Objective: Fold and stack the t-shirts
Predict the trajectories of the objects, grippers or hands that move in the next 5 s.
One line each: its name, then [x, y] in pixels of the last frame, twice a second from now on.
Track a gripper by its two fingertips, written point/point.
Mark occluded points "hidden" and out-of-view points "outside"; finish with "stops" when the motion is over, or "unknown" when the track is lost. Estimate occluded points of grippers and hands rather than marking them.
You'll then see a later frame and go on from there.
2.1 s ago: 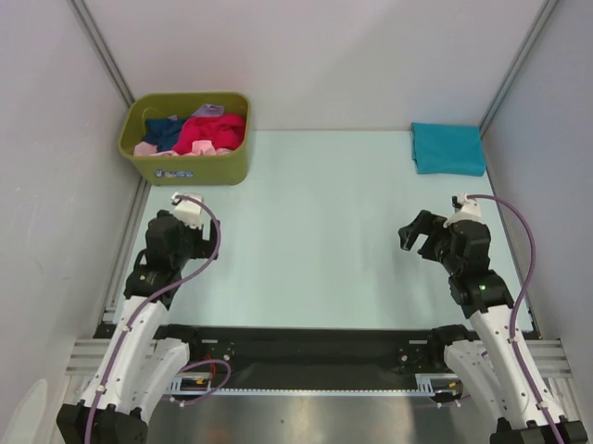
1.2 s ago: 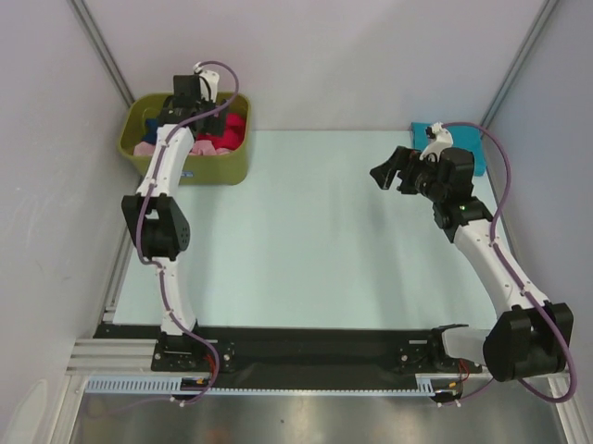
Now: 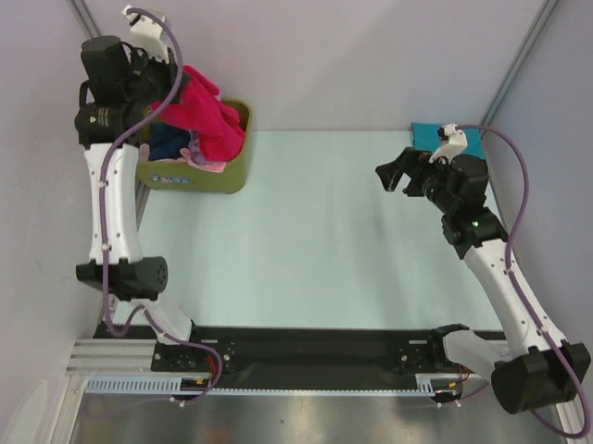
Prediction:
red t-shirt: [204, 115] [239, 181] [264, 257] [266, 236] [297, 252] [296, 251] [296, 249] [298, 245] [307, 240] stops
robot's left gripper: [189, 75]/[189, 75] [239, 146]/[239, 146] [222, 177]/[222, 177] [305, 188]/[313, 202] [282, 171]/[296, 186] [221, 209]/[243, 222] [213, 214]/[233, 224] [219, 217]/[236, 225] [227, 214]/[238, 218] [230, 226]/[230, 226] [226, 219]/[226, 219]
robot's right gripper: [377, 168]/[405, 170] [382, 177]/[410, 176] [376, 191]/[403, 190] [380, 197]/[409, 202] [391, 216]/[415, 228] [363, 256]/[369, 259] [377, 196]/[377, 196] [338, 194]/[358, 192] [244, 273]/[254, 258] [238, 283]/[245, 268] [246, 264]/[246, 264]

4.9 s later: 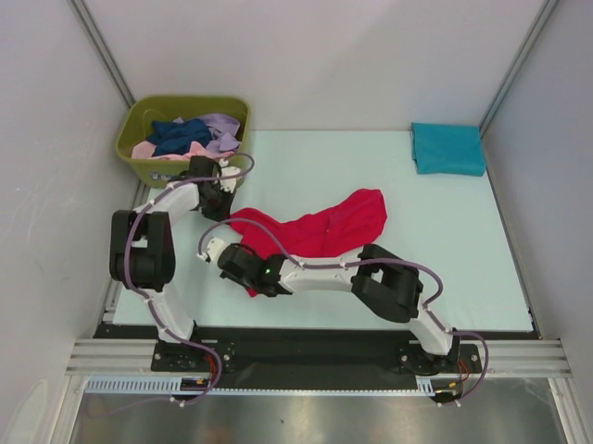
red t-shirt: [307, 240] [308, 241] [312, 244] [329, 234] [346, 224] [348, 222] [348, 222] [359, 219] [366, 233] [341, 166] [362, 121]
robot's left gripper: [229, 222]/[229, 222] [216, 221]/[216, 221] [180, 195]/[180, 195] [234, 128]/[234, 128] [294, 163]/[307, 181] [276, 233]/[283, 259] [287, 252]/[288, 255] [243, 209]/[243, 209] [201, 192]/[201, 192] [245, 79]/[245, 79] [235, 54]/[235, 54]
robot's right gripper: [243, 270]/[243, 270] [327, 236]/[327, 236] [481, 204]/[481, 204] [453, 157]/[453, 157] [447, 173]/[447, 173] [441, 182]/[441, 182] [443, 182]/[443, 182] [484, 164]/[484, 164] [501, 156]/[501, 156] [453, 46]/[453, 46] [517, 8]/[517, 8]

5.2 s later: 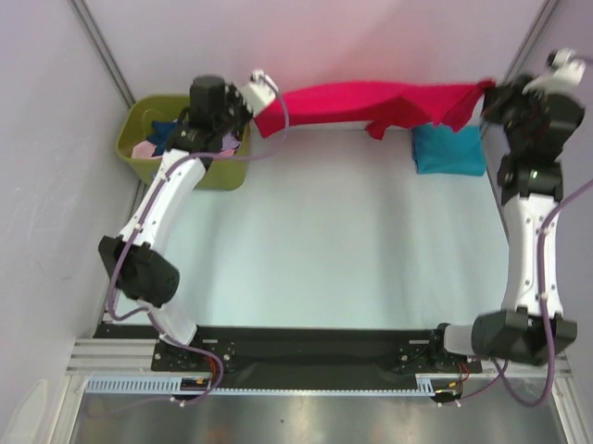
red t-shirt: [372, 104] [353, 195] [348, 229] [350, 226] [350, 222] [349, 220] [349, 220] [349, 220] [351, 232] [352, 238] [352, 241]
robot's left gripper: [241, 106]/[241, 106] [236, 244]/[236, 244] [229, 279]/[229, 279] [242, 237]/[242, 237] [237, 233]/[237, 233] [222, 184]/[236, 193] [234, 243]/[242, 261] [235, 250]/[237, 254] [233, 264]/[233, 264] [218, 271]/[226, 299] [209, 233]/[230, 253]
robot's right gripper: [489, 85]/[489, 85] [471, 231]/[471, 231] [452, 257]/[452, 257] [440, 221]/[440, 221] [434, 205]/[434, 205] [447, 180]/[459, 186] [447, 265]/[457, 275] [451, 271]/[452, 272] [462, 280]/[462, 280] [466, 269]/[474, 283] [413, 252]/[422, 260]

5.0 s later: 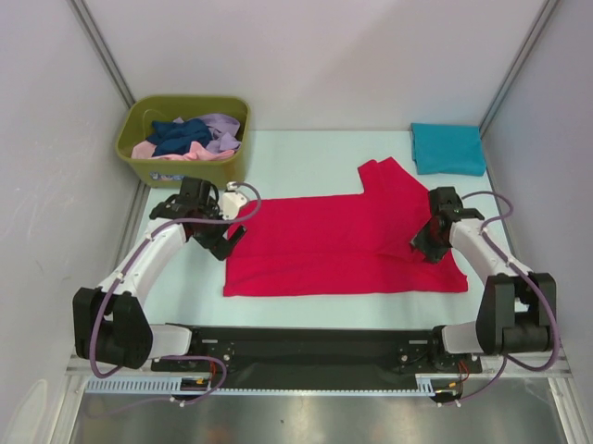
robot's left gripper: [208, 233]/[230, 253] [209, 234]/[231, 253] [209, 234]/[231, 253] [209, 232]/[231, 252] [210, 229]/[233, 247] [212, 209]/[231, 217] [221, 199]/[239, 205] [230, 195]/[244, 199] [231, 197]/[246, 201] [223, 207]/[239, 214] [232, 208]/[242, 212]
robot's right gripper: [414, 251]/[423, 259] [413, 256]/[414, 257] [408, 246]/[408, 246] [384, 224]/[384, 224] [366, 213]/[380, 219] [394, 149]/[402, 151] [383, 160]/[397, 163] [390, 162]/[398, 164] [397, 165]/[397, 165] [400, 164]/[400, 164] [403, 167]/[403, 167]

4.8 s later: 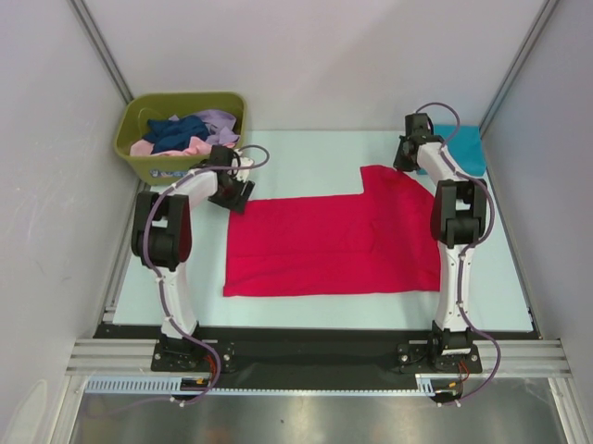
red t-shirt: [352, 241] [352, 241] [344, 251] [346, 259] [347, 259] [346, 258] [341, 253] [341, 249] [344, 257] stops
robot's left gripper: [225, 206]/[242, 213] [240, 210]/[240, 210] [232, 215]/[232, 215] [230, 243]/[236, 251] [230, 236]/[234, 256] [233, 258]/[233, 258] [233, 195]/[233, 195] [232, 215]/[232, 215] [229, 242]/[229, 242] [225, 238]/[229, 257] [220, 217]/[236, 237]
robot's right gripper: [401, 169]/[401, 169] [407, 164]/[407, 164] [427, 197]/[427, 197] [430, 252]/[430, 252] [430, 250]/[430, 250] [433, 250]/[433, 250] [437, 184]/[437, 184] [445, 208]/[445, 208] [439, 254]/[439, 254] [437, 257]/[452, 266] [407, 237]/[418, 241]

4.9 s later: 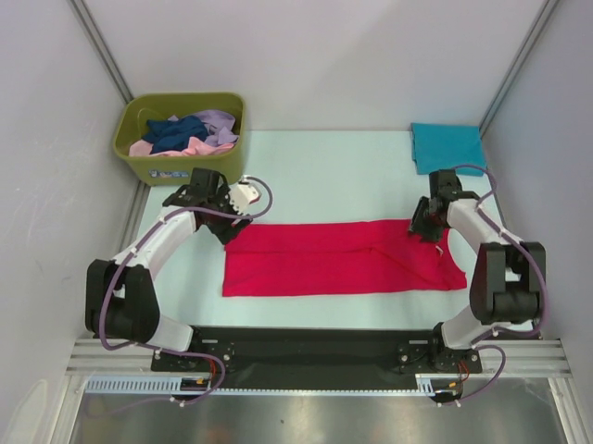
red t-shirt: [344, 257] [344, 257] [344, 257] [344, 257] [344, 257] [344, 257] [344, 257] [344, 257] [343, 254] [337, 247] [326, 243]
robot's left gripper: [221, 217]/[235, 236] [217, 218]/[236, 237] [217, 218]/[236, 237] [217, 218]/[237, 237] [218, 218]/[237, 237] [218, 218]/[237, 236] [218, 218]/[238, 237] [218, 220]/[237, 236] [230, 228]/[237, 235] [234, 252]/[234, 252] [258, 300]/[258, 302]
robot's right gripper: [410, 235]/[420, 240] [405, 238]/[411, 241] [405, 240]/[405, 240] [405, 248]/[409, 250] [398, 255]/[398, 255] [385, 275]/[385, 275] [368, 254]/[393, 260] [440, 218]/[455, 229] [439, 218]/[440, 218] [395, 182]/[395, 182] [344, 157]/[344, 157]

